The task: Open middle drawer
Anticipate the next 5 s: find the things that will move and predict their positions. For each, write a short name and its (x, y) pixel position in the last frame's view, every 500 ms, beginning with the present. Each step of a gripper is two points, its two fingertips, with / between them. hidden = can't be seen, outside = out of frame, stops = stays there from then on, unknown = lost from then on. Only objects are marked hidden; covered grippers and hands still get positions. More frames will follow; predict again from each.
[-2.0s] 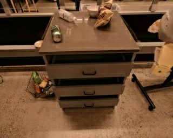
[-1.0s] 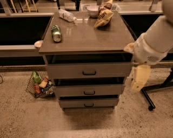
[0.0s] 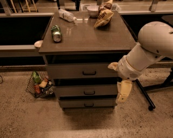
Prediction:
robot gripper: (108, 67)/(117, 103) (111, 72)/(123, 106) (114, 79)/(125, 109) (116, 83)/(126, 110) (115, 83)/(125, 111) (109, 85)/(117, 111) (103, 87)/(109, 111) (102, 84)/(107, 108) (100, 82)/(105, 106) (98, 82)/(103, 104) (96, 83)/(100, 103)

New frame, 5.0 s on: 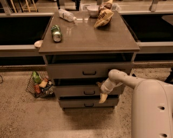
gray drawer with black handle: (89, 88) (89, 89) (89, 92) (89, 94) (89, 94) (89, 94) (89, 94) (89, 94) (89, 96) (90, 97) (90, 100)
robot gripper: (96, 83)/(100, 103) (96, 85)/(98, 98) (96, 89)/(98, 98) (96, 93)/(98, 100) (96, 93)/(98, 100) (96, 91)/(99, 101) (96, 84)/(102, 107) (96, 86)/(101, 107) (96, 92)/(100, 110) (95, 99)/(98, 113) (95, 106)/(97, 115)

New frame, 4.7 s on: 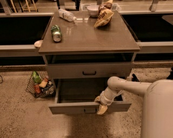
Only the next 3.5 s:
gray drawer with black handle: (90, 98) (90, 101) (90, 102) stops
robot gripper: (95, 101)/(98, 114) (95, 108)/(97, 116) (94, 110)/(96, 118) (93, 111)/(96, 118) (93, 111)/(96, 118) (93, 111)/(96, 119) stops

